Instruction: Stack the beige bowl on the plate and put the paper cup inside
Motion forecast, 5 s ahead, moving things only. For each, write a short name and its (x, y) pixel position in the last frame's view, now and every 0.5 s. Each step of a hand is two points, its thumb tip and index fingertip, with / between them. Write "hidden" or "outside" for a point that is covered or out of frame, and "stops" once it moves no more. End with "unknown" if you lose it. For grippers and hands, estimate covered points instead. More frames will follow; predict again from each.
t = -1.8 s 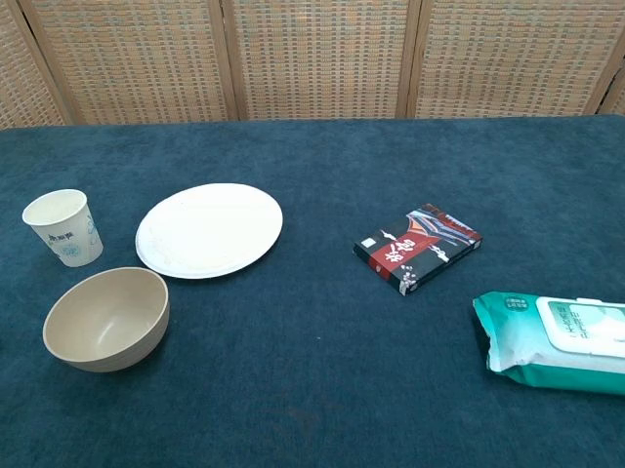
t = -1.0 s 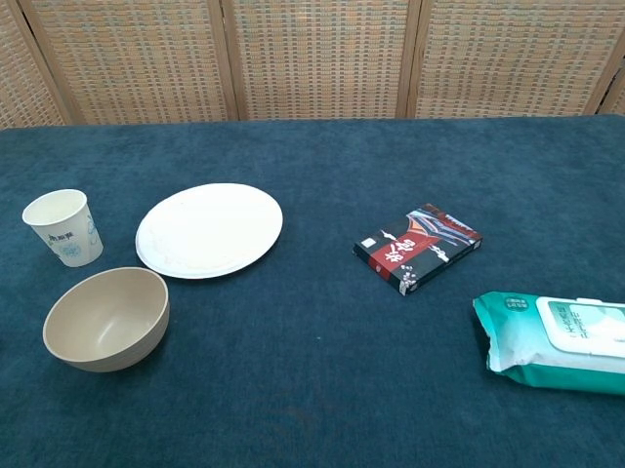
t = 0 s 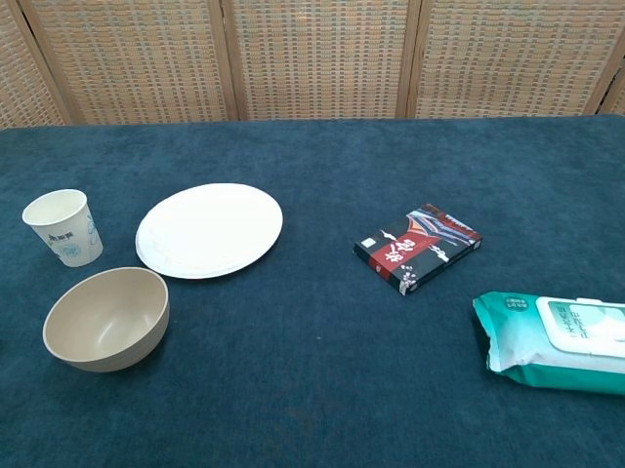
beige bowl: (106, 319) (106, 319) (106, 319) (107, 318) (109, 287) (126, 221) (163, 206) (186, 210) (195, 214) stops
five-fingered robot hand: outside outside (21, 362)/(57, 312) (57, 359)/(70, 334) (71, 319)/(71, 309) (91, 249)/(90, 238) (133, 224)/(135, 215) (159, 226)/(161, 217) (167, 240)/(183, 210) (149, 233)/(186, 169) outside

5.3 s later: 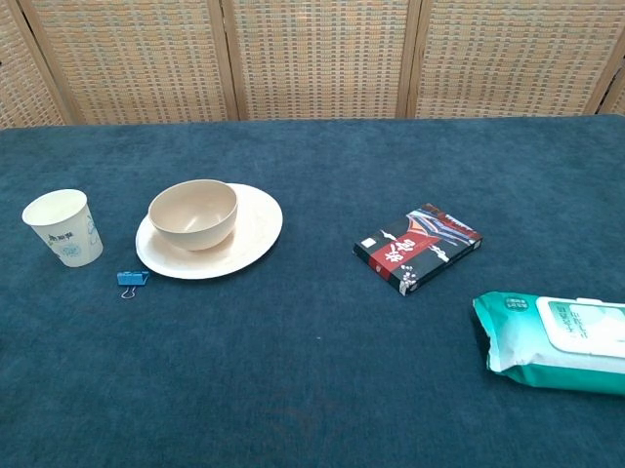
white paper cup: (64, 227) (64, 227) (64, 227) (64, 227) (64, 227) (60, 209) (80, 172) (134, 157) (182, 182) (188, 199) (191, 206)
five-fingered robot hand: outside outside outside (8, 229)/(23, 213) (36, 239)/(47, 222) (45, 224)/(47, 211) (65, 190)/(67, 175) (118, 173)/(121, 157) (168, 196)/(172, 182) (176, 215)/(185, 191) (176, 226)/(200, 175)

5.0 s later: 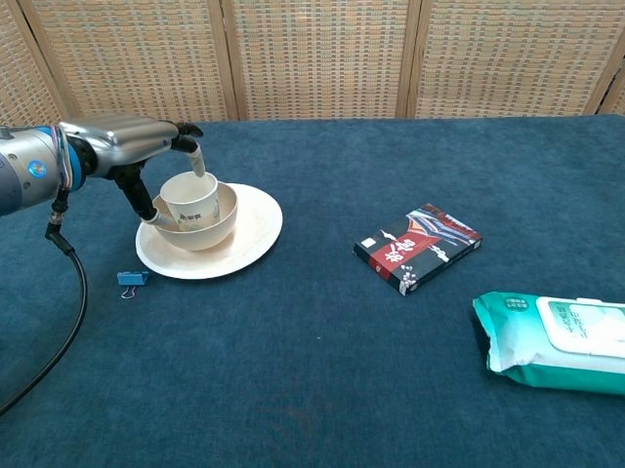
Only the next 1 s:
five-fingered robot hand: (176, 226)/(200, 175) (76, 108)/(106, 11) outside

